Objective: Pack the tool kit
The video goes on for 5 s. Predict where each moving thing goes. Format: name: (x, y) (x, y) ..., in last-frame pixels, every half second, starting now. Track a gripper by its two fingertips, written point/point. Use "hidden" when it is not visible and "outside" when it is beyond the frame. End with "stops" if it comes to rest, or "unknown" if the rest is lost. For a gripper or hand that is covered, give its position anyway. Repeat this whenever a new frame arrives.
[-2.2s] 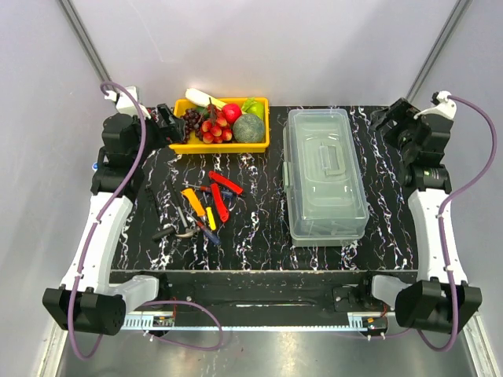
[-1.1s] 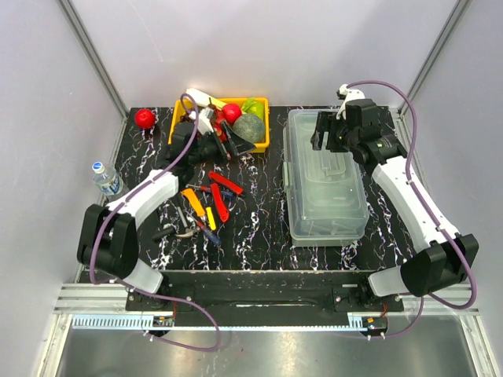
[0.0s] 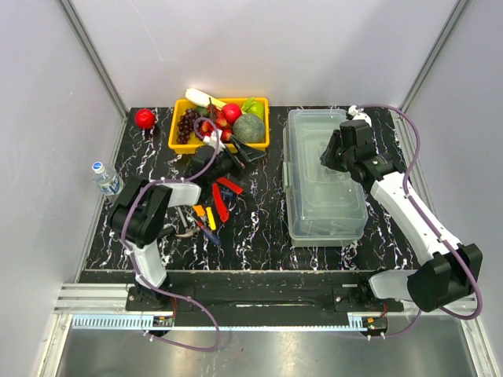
green toolbox with clear lid: (325, 177) (324, 178) (324, 178) (324, 178) (319, 178) stops
robot's left gripper: (257, 165)/(265, 153) (280, 170)/(282, 156) (272, 176)/(277, 161) (275, 183)/(280, 167) (278, 180)/(282, 164) (280, 181)/(281, 163) (281, 182)/(282, 167) (283, 179)/(284, 167) (283, 177)/(284, 168) (282, 177)/(284, 168) (278, 176)/(283, 168)
robot's right gripper: (321, 159)/(329, 161) (313, 155)/(329, 162) (325, 156)/(354, 165) (334, 165)/(363, 174) (332, 169)/(352, 181) (332, 155)/(357, 167) (306, 151)/(328, 154) (310, 158)/(332, 160) (309, 155)/(330, 157) stops

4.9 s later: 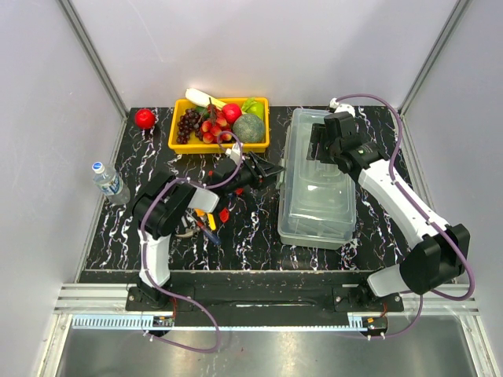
robot's left gripper: (279, 176)/(283, 168) (273, 181)/(281, 170) (275, 178)/(281, 167) (278, 179)/(281, 165) (282, 180)/(283, 167) (282, 179)/(283, 168) (274, 184)/(276, 169) (265, 173)/(269, 162) (266, 170)/(281, 164) (263, 176)/(279, 171) (261, 179)/(276, 174)

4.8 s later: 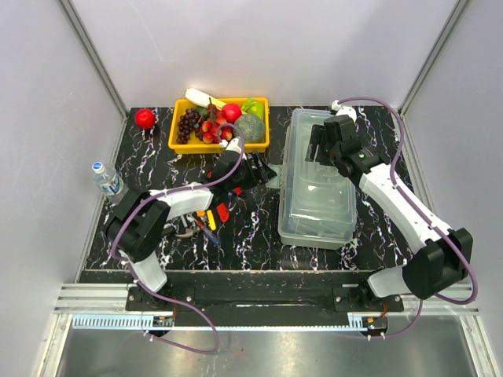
robot's left gripper: (260, 179)/(276, 174) (258, 176)/(275, 171) (264, 157)/(282, 152) (277, 169)/(294, 164) (289, 172)/(303, 166) (292, 170)/(307, 163) (292, 171)/(307, 164) (292, 171)/(307, 164) (292, 171)/(307, 164) (292, 171)/(307, 164) (286, 167)/(301, 161)
robot's right gripper: (311, 153)/(333, 157) (317, 159)/(339, 163) (327, 163)/(349, 168) (324, 165)/(345, 174) (327, 162)/(344, 175) (330, 156)/(346, 170) (333, 156)/(346, 168) (335, 155)/(346, 168) (332, 158)/(341, 169) (332, 156)/(340, 165) (333, 156)/(333, 156)

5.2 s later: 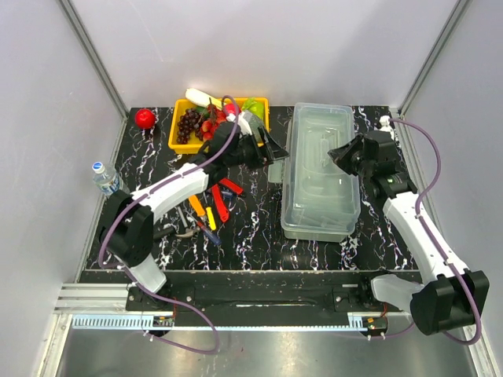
green toolbox with clear lid: (320, 172) (317, 169) (318, 169) (320, 168) (322, 167) (323, 168) (338, 176) (340, 176) (335, 174) (323, 169) (312, 162)
robot's left gripper: (273, 161)/(288, 154) (264, 164)/(277, 157) (268, 171)/(276, 167) (280, 176)/(288, 174) (283, 173)/(292, 172) (295, 157)/(305, 158) (307, 163)/(317, 164) (307, 164)/(318, 165) (303, 163)/(314, 163) (259, 146)/(273, 142) (255, 159)/(265, 153)
robot's right gripper: (332, 153)/(333, 154) (335, 151)/(335, 151) (340, 152)/(340, 152) (342, 151)/(343, 152) (355, 128)/(370, 147) (357, 108)/(382, 118) (345, 122)/(371, 128) (341, 151)/(356, 155) (345, 151)/(345, 151) (334, 144)/(334, 144) (330, 137)/(330, 137)

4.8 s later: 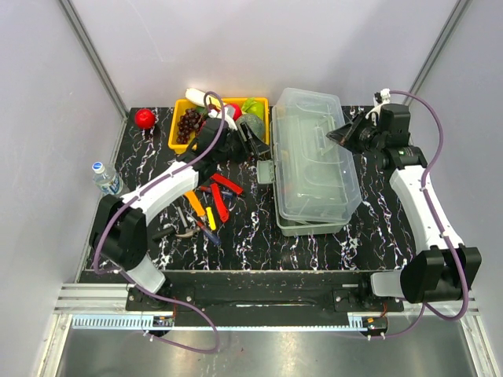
green toolbox with clear lid: (313, 163) (310, 159) (310, 157) (317, 159) (320, 158) (326, 158) stops
robot's left gripper: (257, 152)/(268, 147) (260, 169)/(270, 164) (267, 164)/(278, 160) (273, 164)/(284, 162) (278, 160)/(290, 158) (288, 157)/(302, 157) (289, 155)/(307, 155) (288, 157)/(306, 157) (291, 153)/(308, 154) (293, 156)/(310, 156) (294, 158)/(310, 157)
robot's right gripper: (330, 136)/(330, 136) (331, 135)/(331, 135) (333, 134)/(334, 135) (342, 114)/(360, 129) (333, 118)/(360, 121) (318, 130)/(350, 125) (314, 138)/(346, 125) (302, 151)/(331, 133) (306, 170)/(334, 152) stops

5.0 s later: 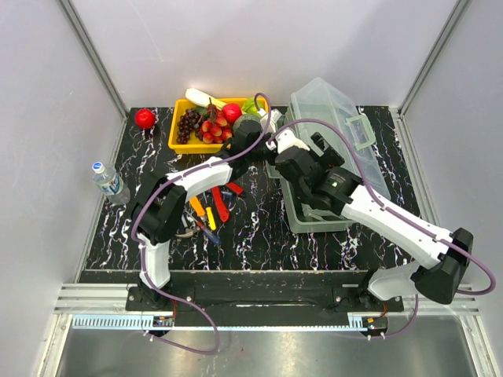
green toolbox with clear lid: (329, 157) (330, 157) (331, 156) (334, 156) (337, 156) (341, 156) (343, 157) (336, 162) stops
robot's left gripper: (294, 158)/(310, 157) (294, 158)/(309, 157) (289, 160)/(303, 157) (288, 156)/(299, 153) (282, 161)/(293, 157) (283, 162)/(295, 158) (282, 162)/(296, 159) (279, 155)/(293, 154) (281, 154)/(295, 154) (279, 155)/(295, 155) (259, 139)/(279, 139)
robot's right gripper: (308, 170)/(333, 152) (314, 165)/(336, 147) (327, 151)/(351, 137) (342, 148)/(370, 141) (349, 147)/(379, 146) (369, 143)/(398, 150) (388, 145)/(413, 161) (401, 158)/(417, 181) (413, 161)/(427, 187) (439, 166)/(456, 195) (406, 115)/(436, 133)

